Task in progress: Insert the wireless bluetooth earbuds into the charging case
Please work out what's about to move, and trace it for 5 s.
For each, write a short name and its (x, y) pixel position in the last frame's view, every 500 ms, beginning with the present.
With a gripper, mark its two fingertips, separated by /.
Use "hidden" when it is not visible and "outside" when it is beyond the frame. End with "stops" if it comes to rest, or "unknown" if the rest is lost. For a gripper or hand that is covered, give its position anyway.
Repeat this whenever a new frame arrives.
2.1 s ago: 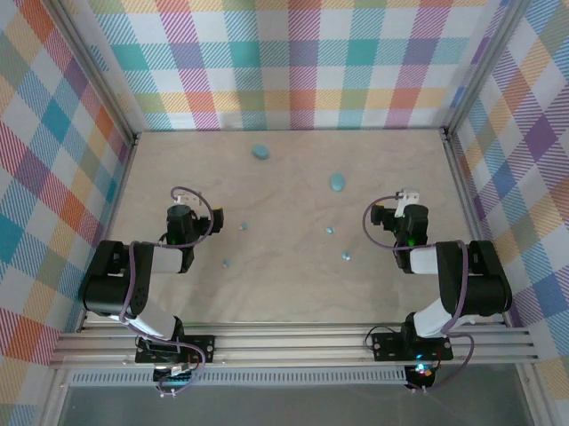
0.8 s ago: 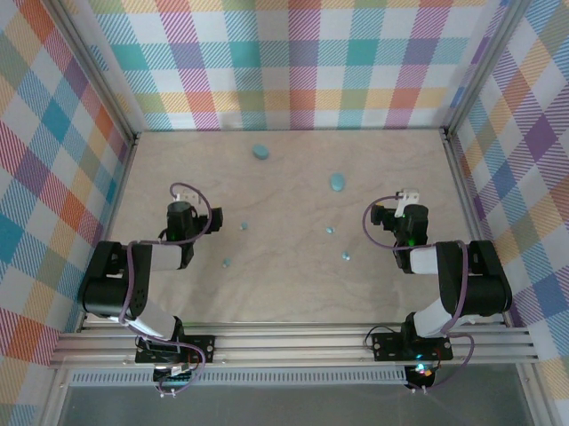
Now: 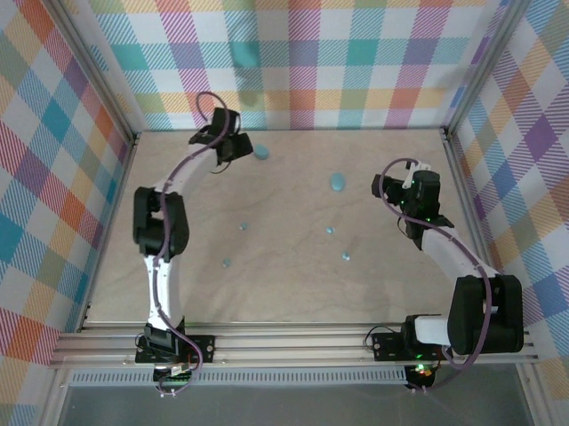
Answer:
light blue charging case: (260, 152) (260, 152) hidden hidden (267, 160) hidden (267, 160) (268, 161) (269, 164) (273, 186) (288, 209)
robot's left gripper: (224, 154)/(244, 146) (246, 154)/(263, 147) (249, 155)/(264, 148) (253, 153)/(263, 148) (250, 161)/(262, 156) (251, 180)/(265, 175) (252, 146)/(269, 135) (253, 157)/(271, 149) (263, 167)/(277, 163) (265, 185)/(279, 184) (281, 175)/(293, 178)
robot's right gripper: (380, 178)/(409, 184) (361, 187)/(388, 194) (358, 185)/(384, 192) (357, 185)/(383, 191) (357, 183)/(383, 190) (353, 185)/(378, 191) (351, 187)/(376, 193) (349, 189)/(374, 196) (346, 191)/(371, 197) (345, 188)/(370, 196) (328, 184)/(345, 197)

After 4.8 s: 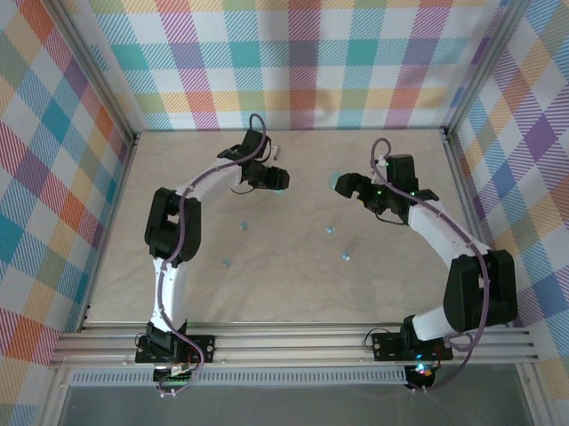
light blue charging case: (278, 185) (301, 243) (348, 336) (340, 338) (340, 338) (339, 338) (339, 340) (320, 302) (307, 274) (303, 272) (302, 270)
robot's left gripper: (273, 183)/(286, 184) (293, 176)/(301, 179) (293, 183)/(301, 188) (279, 196)/(289, 202) (261, 204)/(275, 208) (251, 206)/(267, 210) (248, 203)/(264, 208) (237, 204)/(254, 206) (225, 222)/(241, 220) stops
robot's right gripper: (337, 187)/(357, 198) (319, 180)/(330, 197) (322, 194)/(337, 210) (330, 208)/(351, 217) (332, 305)/(365, 303) (326, 337)/(359, 335) (325, 341)/(347, 339) (310, 309)/(327, 302) (297, 278)/(314, 260) (293, 273)/(319, 277) (289, 268)/(309, 282)

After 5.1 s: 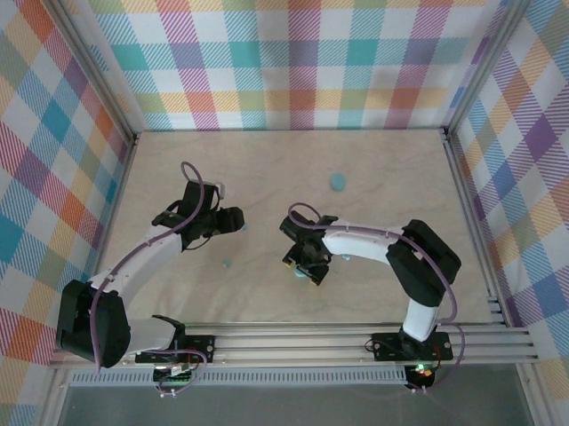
light blue charging case: (302, 270) (294, 263) (290, 259) (294, 262) (295, 263) (297, 262) hidden (296, 235) (293, 239) stops
robot's left gripper: (223, 221)/(239, 219) (224, 221)/(240, 219) (222, 229)/(238, 227) (219, 227)/(236, 225) (213, 216)/(234, 216) (223, 216)/(244, 219) (232, 216)/(249, 228) (253, 220)/(262, 243) (281, 229)/(284, 254) (287, 231)/(288, 252) (289, 232)/(288, 254)
robot's right gripper: (292, 266)/(310, 279) (290, 257)/(302, 261) (284, 254)/(295, 251) (286, 264)/(303, 251) (290, 264)/(312, 257) (289, 267)/(305, 262) (297, 260)/(304, 255) (300, 244)/(304, 234) (300, 252)/(301, 241) stops

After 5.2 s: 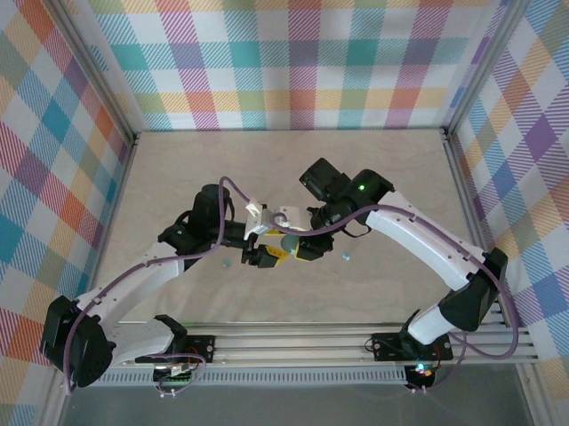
light blue charging case: (292, 242) (292, 242) (293, 243) (293, 241) (286, 231) (276, 219) (273, 216) stops
robot's left gripper: (289, 234)/(288, 255) (291, 236)/(289, 253) (291, 237)/(289, 255) (291, 242)/(290, 252) (279, 231)/(280, 239) (267, 218)/(270, 225) (266, 217)/(269, 223) (265, 216)/(268, 222) (266, 218)/(269, 224) stops
robot's right gripper: (297, 254)/(297, 243) (297, 255)/(297, 243) (298, 255)/(298, 243) (299, 255)/(299, 243) (300, 236)/(308, 209) (282, 230)/(294, 207) (280, 222)/(291, 200) (280, 214)/(292, 194) (286, 201)/(301, 184) (312, 192)/(327, 185) (325, 226)/(332, 223)

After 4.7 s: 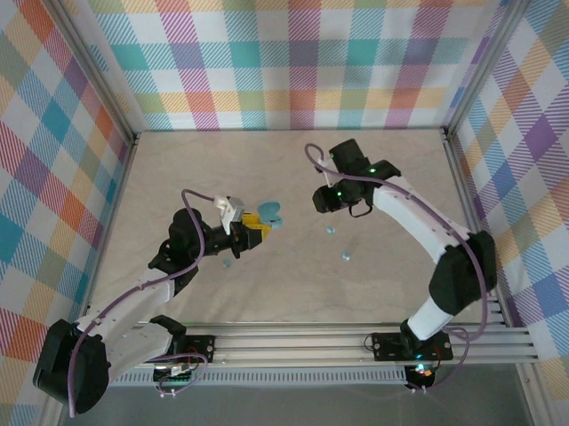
small blue earbud: (330, 230) hidden hidden hidden hidden hidden hidden hidden (279, 217) stops
robot's right gripper: (319, 204)/(329, 200) (325, 229)/(331, 226) (329, 233)/(334, 230) (326, 229)/(332, 226) (326, 231)/(332, 227) (327, 229)/(330, 228) (328, 215)/(330, 215) (300, 217)/(302, 217) (284, 217)/(285, 216) stops

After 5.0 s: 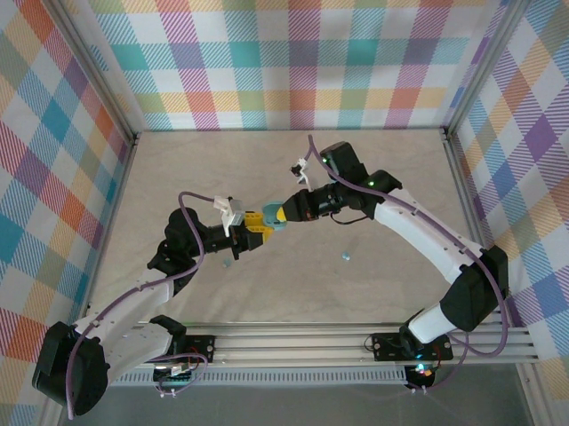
light blue charging case: (275, 217) (275, 217) (270, 214) (257, 215) (243, 223) (237, 226) stops
small blue earbud: (276, 219) (277, 220) (274, 219) (262, 221) (249, 227) (243, 232) stops
robot's left gripper: (268, 221)/(271, 228) (269, 222)/(272, 229) (268, 219)/(271, 226) (251, 222)/(255, 228) (237, 230)/(243, 236) (233, 235)/(238, 241) stops
robot's right gripper: (280, 216)/(282, 216) (278, 217)/(284, 216) (284, 213)/(295, 211) (299, 191)/(312, 192) (262, 213)/(271, 214) (242, 226)/(248, 226) (241, 222)/(249, 222) (240, 227)/(248, 226) (239, 227)/(247, 226) (241, 225)/(245, 225) (263, 228)/(266, 228)

